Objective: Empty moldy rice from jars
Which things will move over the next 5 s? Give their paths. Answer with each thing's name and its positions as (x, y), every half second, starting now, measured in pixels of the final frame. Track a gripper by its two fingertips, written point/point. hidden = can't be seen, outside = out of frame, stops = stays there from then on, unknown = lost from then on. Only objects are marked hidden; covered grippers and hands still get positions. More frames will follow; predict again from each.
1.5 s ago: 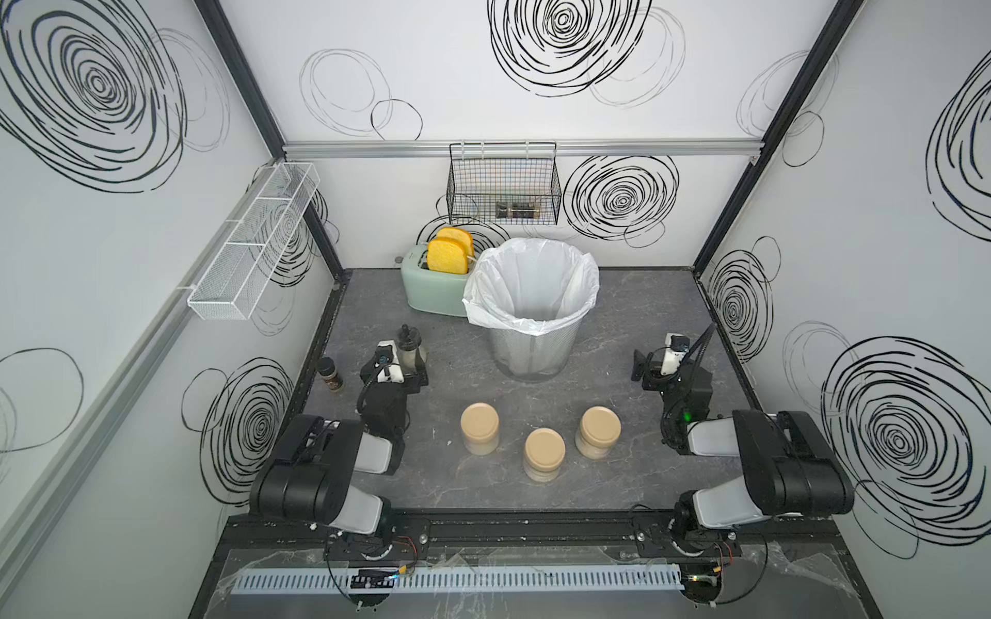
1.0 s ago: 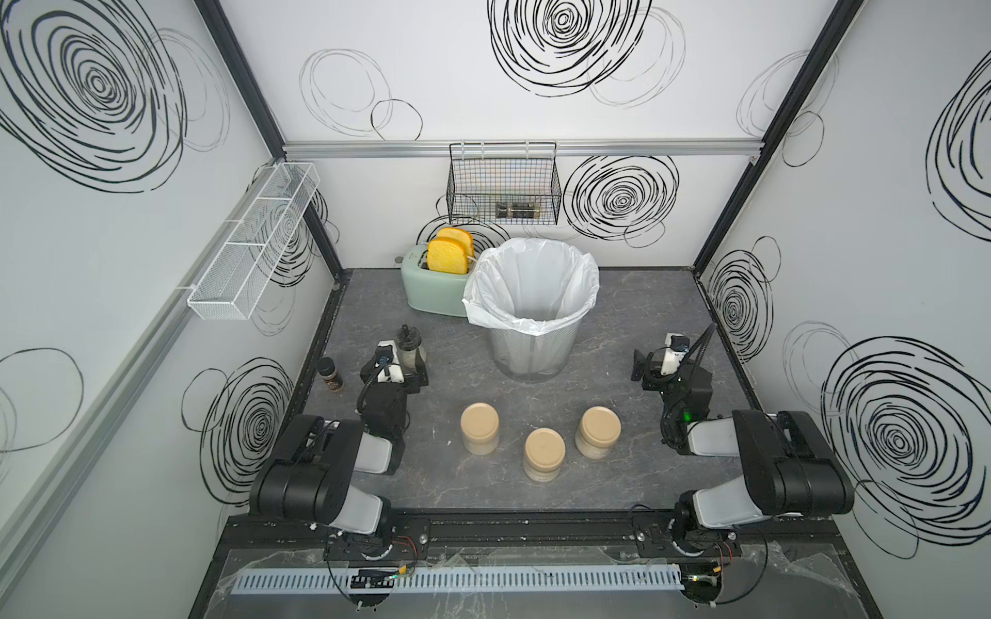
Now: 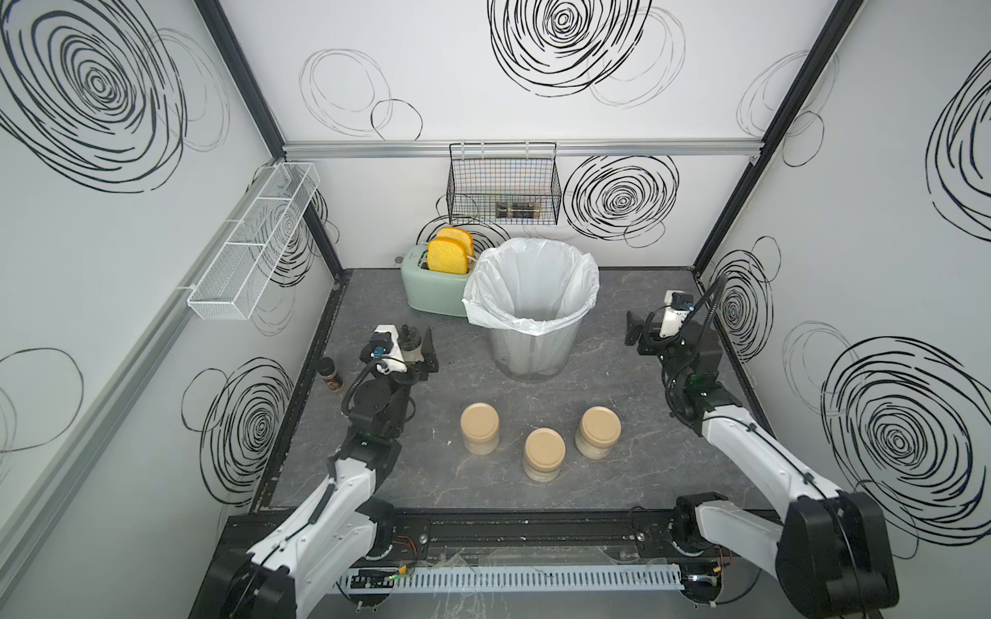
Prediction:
clear jar of rice: (596, 435) (596, 435) (596, 435) (596, 435) (596, 435) (596, 435) (601, 428) (595, 387) (571, 380) (553, 392) (550, 393)
beige jar lid: (601, 424) (601, 424) (601, 424) (601, 424) (601, 424) (601, 424) (606, 418) (606, 378) (586, 370) (566, 377) (562, 378)
robot's left gripper: (388, 330)/(430, 330) (411, 356)/(450, 359) (417, 365)/(453, 367) (422, 368)/(458, 372) (427, 370)/(462, 375) (430, 371)/(465, 376) (435, 371)/(470, 379) (477, 372)/(506, 401) (529, 379)/(547, 423) (544, 375)/(560, 421) (546, 374)/(564, 418)
robot's right gripper: (629, 314)/(669, 315) (579, 368)/(613, 356) (533, 412)/(562, 388) (575, 401)/(614, 391) (578, 427)/(616, 419) (581, 435)/(616, 427) (585, 430)/(620, 424) (590, 379)/(623, 377) (570, 375)/(595, 369) (547, 395)/(569, 382) (545, 393)/(566, 380)

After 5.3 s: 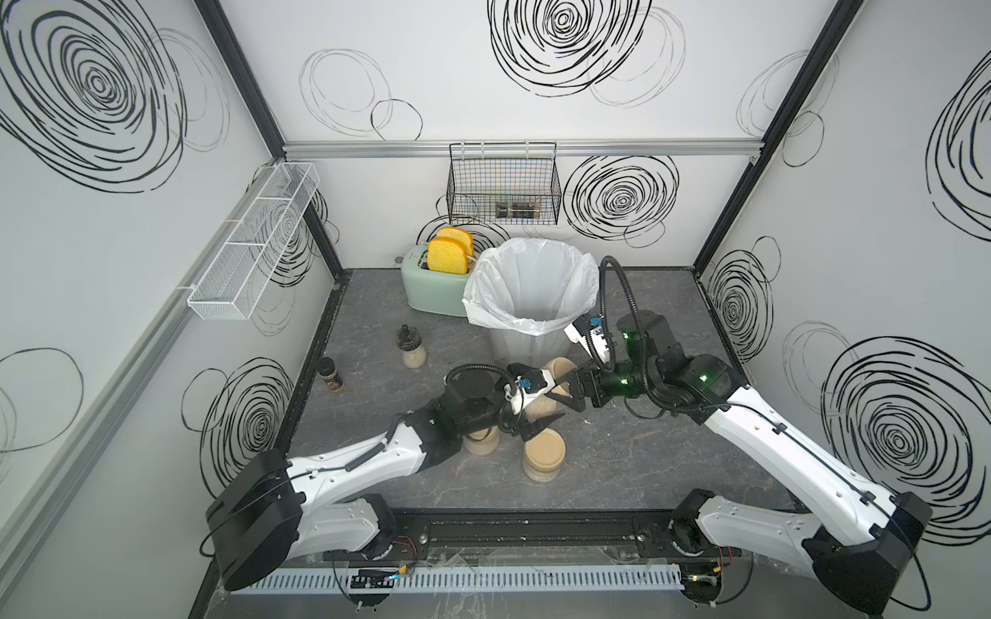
clear jar of rice: (550, 392) (541, 387) (532, 383) (525, 379) (524, 378) (523, 379) (523, 380) (523, 382) (520, 377) (512, 366) (505, 357)
beige jar lid: (562, 376) (552, 371) (542, 365) (534, 360) (532, 359) (531, 360) (531, 362) (531, 364) (526, 356) (515, 345) (507, 338)
robot's left gripper: (546, 374)/(563, 415) (534, 372)/(554, 409) (528, 369)/(551, 403) (523, 363)/(548, 396) (523, 362)/(548, 395) (523, 363)/(548, 396) (527, 366)/(546, 402) (533, 371)/(539, 411) (535, 368)/(532, 406) (526, 351)/(527, 393) (506, 336)/(521, 378)
robot's right gripper: (545, 392)/(566, 379) (539, 379)/(562, 365) (541, 367)/(564, 353) (526, 365)/(552, 346) (513, 363)/(541, 342) (515, 365)/(541, 345) (516, 371)/(537, 347) (518, 380)/(525, 344) (518, 374)/(517, 335) (523, 374)/(523, 329) (537, 359)/(548, 319)

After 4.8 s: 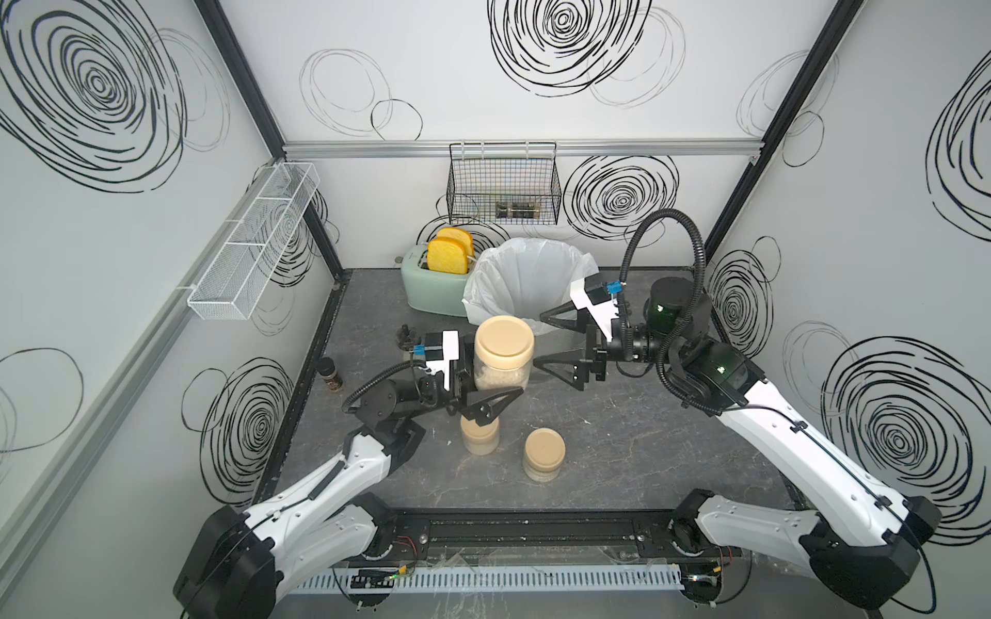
clear jar of rice: (503, 357) (507, 357) (510, 356) (513, 356) (515, 358) (519, 366) (523, 373) (524, 376) stops
beige jar lid: (505, 339) (511, 338) (517, 337) (521, 336) (525, 339) (528, 347) (531, 353) (532, 355) stops
robot's left gripper: (515, 342)/(522, 386) (493, 332)/(520, 365) (501, 339)/(532, 371) (504, 338)/(537, 370) (508, 340)/(537, 374) (531, 356)/(534, 394) (537, 369)/(529, 407) (538, 370)/(530, 408) (541, 371)/(533, 410) stops
robot's right gripper: (534, 361)/(540, 318) (539, 350)/(555, 314) (512, 349)/(536, 318) (504, 347)/(529, 318) (505, 347)/(525, 322) (519, 364)/(523, 327) (526, 377)/(520, 336) (529, 378)/(522, 336) (534, 377)/(523, 336) stops

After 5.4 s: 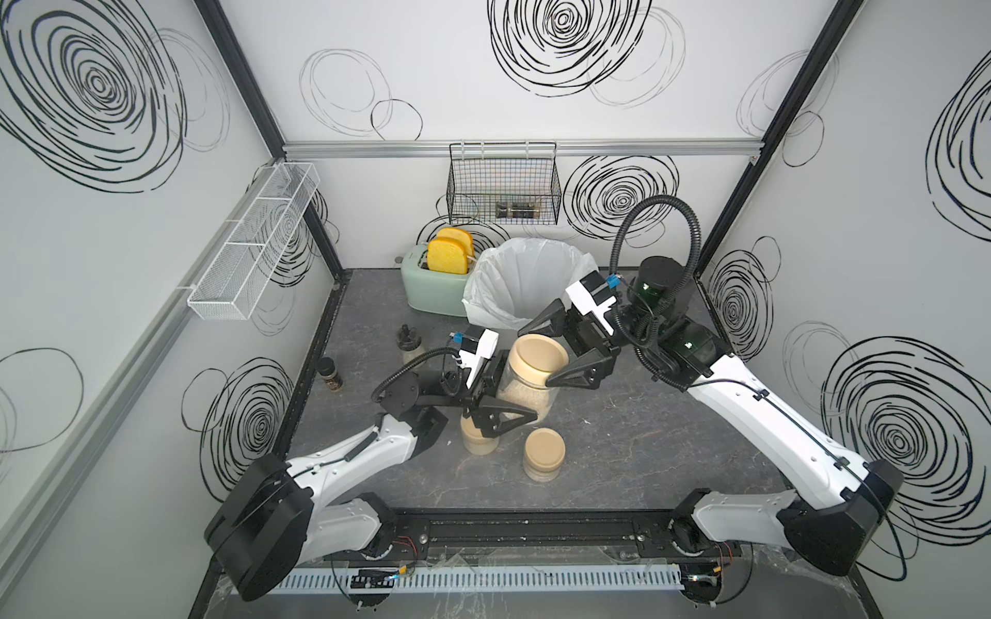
clear jar of rice: (531, 381) (533, 379) (533, 378) (529, 373) (525, 369) (518, 365) (509, 354) (507, 345) (513, 349) (519, 355) (519, 356)
beige jar lid: (539, 357) (539, 356) (539, 354) (535, 351) (531, 347) (521, 343) (513, 334) (513, 326) (521, 331) (527, 336) (528, 337)
robot's left gripper: (549, 374)/(537, 414) (551, 373)/(538, 412) (551, 372)/(537, 411) (550, 369)/(536, 409) (545, 362)/(533, 403) (538, 356)/(526, 399) (520, 340)/(523, 386) (508, 330)/(528, 367) (513, 336)/(536, 373) (520, 341)/(542, 381) (519, 340)/(542, 380)
robot's right gripper: (544, 379)/(521, 337) (547, 379)/(519, 337) (548, 374)/(519, 333) (550, 376)/(518, 329) (551, 368)/(524, 321) (555, 366)/(533, 321) (563, 350)/(557, 307) (536, 354)/(542, 309) (518, 348)/(532, 304) (504, 348)/(521, 305) (504, 349)/(516, 313)

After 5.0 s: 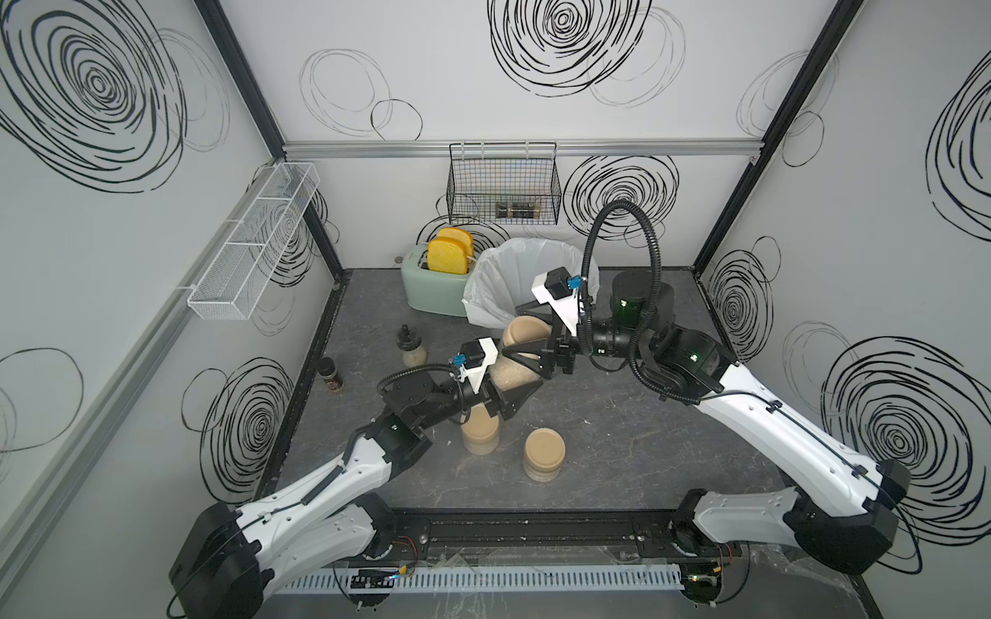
clear jar of rice: (519, 356) (522, 368) (522, 379) (512, 377) (504, 374) (501, 374) (499, 375) (497, 376) (495, 373) (495, 364) (501, 324)
beige jar lid: (528, 337) (533, 347) (545, 348) (570, 349) (596, 358) (603, 372) stops
robot's left gripper: (519, 340)/(542, 380) (527, 354)/(540, 396) (533, 362)/(536, 409) (526, 359)/(529, 408) (517, 356)/(522, 403) (513, 357)/(518, 404) (510, 357)/(515, 405) (508, 357)/(515, 405) (504, 356)/(512, 403) (503, 353)/(514, 396) (507, 310)/(522, 347)
robot's right gripper: (504, 349)/(516, 313) (515, 364)/(514, 323) (535, 369)/(520, 325) (557, 337)/(555, 294) (574, 361)/(598, 344) (600, 381)/(631, 381) (596, 371)/(626, 374) (588, 366)/(617, 369) (583, 366)/(618, 370) (602, 338)/(638, 344) (601, 386)/(632, 386)

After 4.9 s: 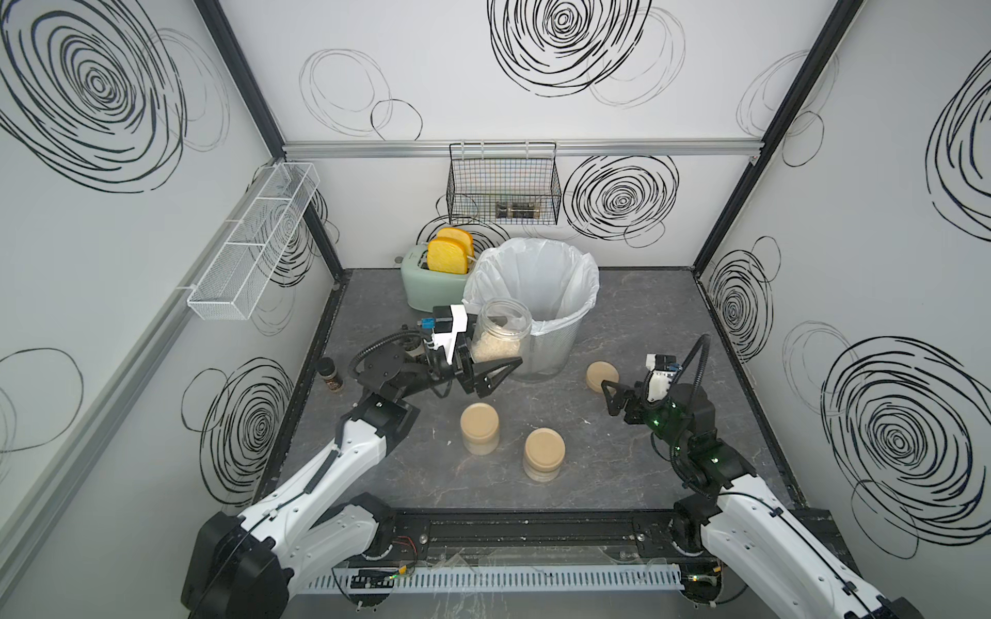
clear jar of rice: (499, 334) (509, 283) (514, 270) (519, 257) (522, 273) (524, 280) (529, 280) (534, 279) (534, 272) (535, 263) (533, 257)
robot's left gripper: (506, 320)/(520, 358) (511, 272)/(529, 308) (514, 256)/(531, 288) (516, 245)/(531, 280) (528, 254)/(540, 290) (525, 261)/(537, 298) (533, 258)/(545, 298) (537, 255)/(548, 300) (521, 251)/(535, 295) (521, 249)/(533, 291) (508, 239)/(534, 280)
robot's right gripper: (603, 383)/(635, 384) (604, 371)/(634, 362) (601, 304)/(620, 289) (563, 273)/(572, 255) (536, 278)/(542, 258) (541, 279)/(549, 258) (537, 285)/(543, 268) (535, 288)/(537, 280) (532, 282)/(533, 276) (535, 276)/(536, 272) (543, 268)/(545, 265)

